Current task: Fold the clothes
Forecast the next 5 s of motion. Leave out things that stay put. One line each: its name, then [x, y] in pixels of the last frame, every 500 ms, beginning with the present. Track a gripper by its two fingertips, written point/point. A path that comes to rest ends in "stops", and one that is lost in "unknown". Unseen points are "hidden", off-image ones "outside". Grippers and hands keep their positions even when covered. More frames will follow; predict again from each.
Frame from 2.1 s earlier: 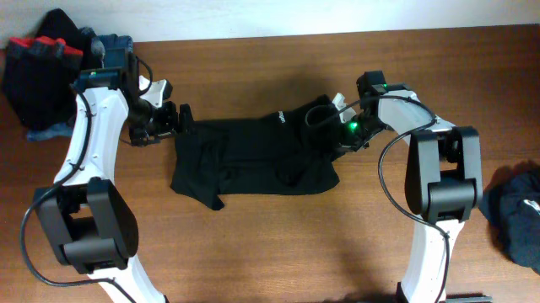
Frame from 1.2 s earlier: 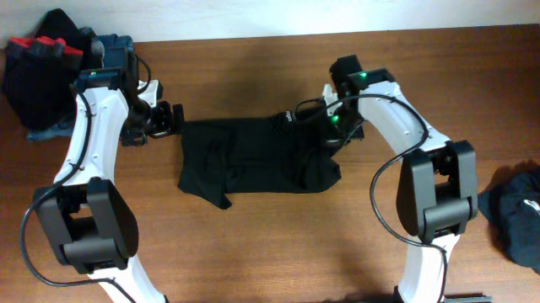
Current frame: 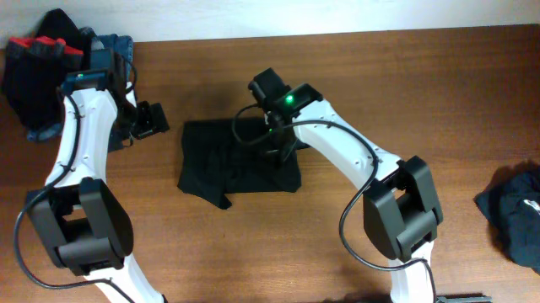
black garment with white logo: [239, 158] [233, 159] [229, 163] [227, 163] stops
robot's left gripper: [124, 146]/[163, 130] [114, 149]/[151, 131] stops
robot's right gripper: [270, 146]/[271, 146] [252, 152]/[252, 152] [236, 161]/[236, 161] [232, 159]/[232, 159] [222, 152]/[222, 152] [214, 150]/[220, 149] [184, 168]/[214, 159] [200, 160]/[237, 140] [238, 117]/[279, 108] [245, 118]/[276, 128] [243, 117]/[272, 137]

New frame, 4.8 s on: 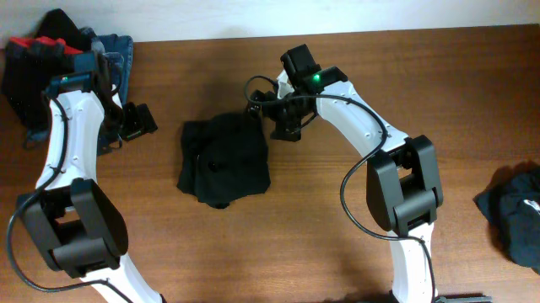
robot's right gripper: [242, 119]/[271, 135] [251, 121]/[279, 144] [243, 125]/[271, 149] [240, 126]/[267, 149] [243, 129]/[259, 142] [232, 126]/[233, 126] [201, 118]/[201, 118] [171, 127]/[189, 128] [176, 116]/[192, 118] [245, 114]/[252, 116] [215, 146]/[216, 146]

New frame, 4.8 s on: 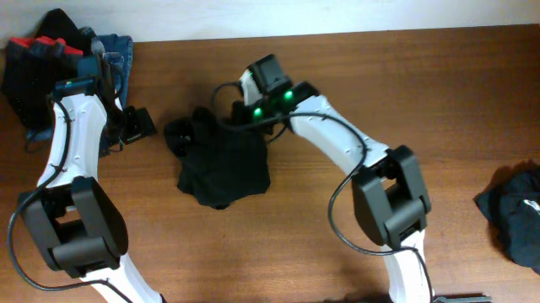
robot's left gripper: [112, 152]/[149, 134] [112, 152]/[149, 134] [112, 152]/[149, 134] [112, 152]/[149, 134] [112, 151]/[149, 134] [112, 151]/[149, 134] [112, 151]/[149, 134] [113, 151]/[150, 133] [133, 168]/[168, 149] [164, 159]/[192, 143] [158, 163]/[188, 147]
robot's right gripper: [226, 130]/[227, 130] [205, 158]/[206, 158] [203, 172]/[204, 172] [198, 179]/[199, 179] [199, 132]/[206, 130] [208, 124]/[214, 122] [205, 156]/[211, 154] [205, 135]/[233, 127] [264, 102]/[303, 102] [288, 95]/[327, 99] [286, 121]/[322, 124]

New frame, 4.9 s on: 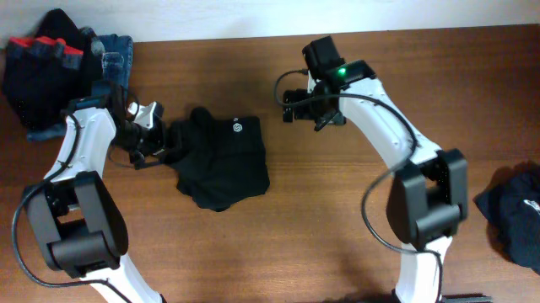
black garment with white logo: [218, 159] [218, 159] [218, 159] [218, 159] [218, 159] [218, 159] [218, 159] [219, 159] [219, 159] [225, 159] [230, 157]
robot's left gripper: [166, 159]/[194, 144] [125, 184]/[159, 162] [133, 164]/[169, 145] [149, 171]/[183, 155] [162, 165]/[194, 153] [168, 171]/[199, 160] [162, 175]/[194, 162] [166, 169]/[196, 156] [172, 168]/[200, 155] [190, 164]/[218, 154] [196, 162]/[225, 154]
robot's right gripper: [286, 114]/[323, 117] [285, 129]/[320, 133] [289, 127]/[323, 131] stops

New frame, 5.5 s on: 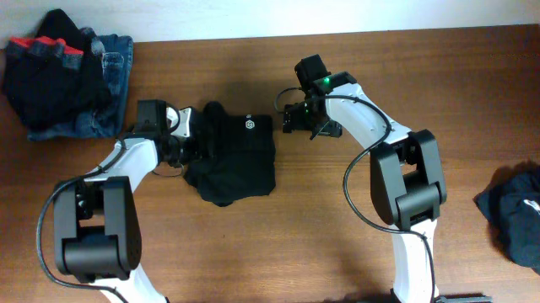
black garment with white logo: [231, 155] [232, 155] [228, 156] [214, 149] [188, 111] [159, 76] [121, 51] [80, 40] [67, 55] [59, 62] [51, 63]
robot's left gripper: [200, 154]/[226, 147] [211, 155]/[214, 154] [211, 154]/[213, 153] [192, 145]/[196, 144] [177, 105]/[182, 105] [155, 63]/[160, 63] [111, 35]/[117, 35] [61, 8]/[67, 7] [32, 38]/[36, 35] [33, 59]/[36, 56] [11, 82]/[29, 61]

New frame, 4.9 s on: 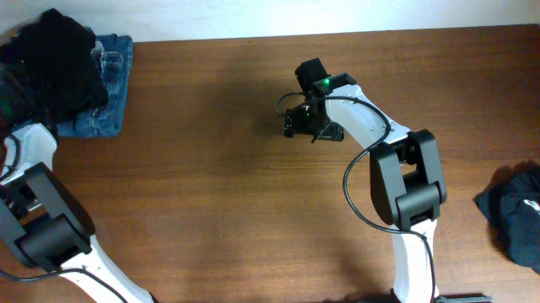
robot's left gripper: [14, 79]/[26, 64] [8, 85]/[33, 56] [2, 97]/[29, 63] outside/[17, 84] outside [34, 51]/[34, 51] [10, 22]/[10, 22] [2, 41]/[2, 41] [5, 60]/[5, 60] [16, 20]/[16, 20] [37, 45]/[37, 45]

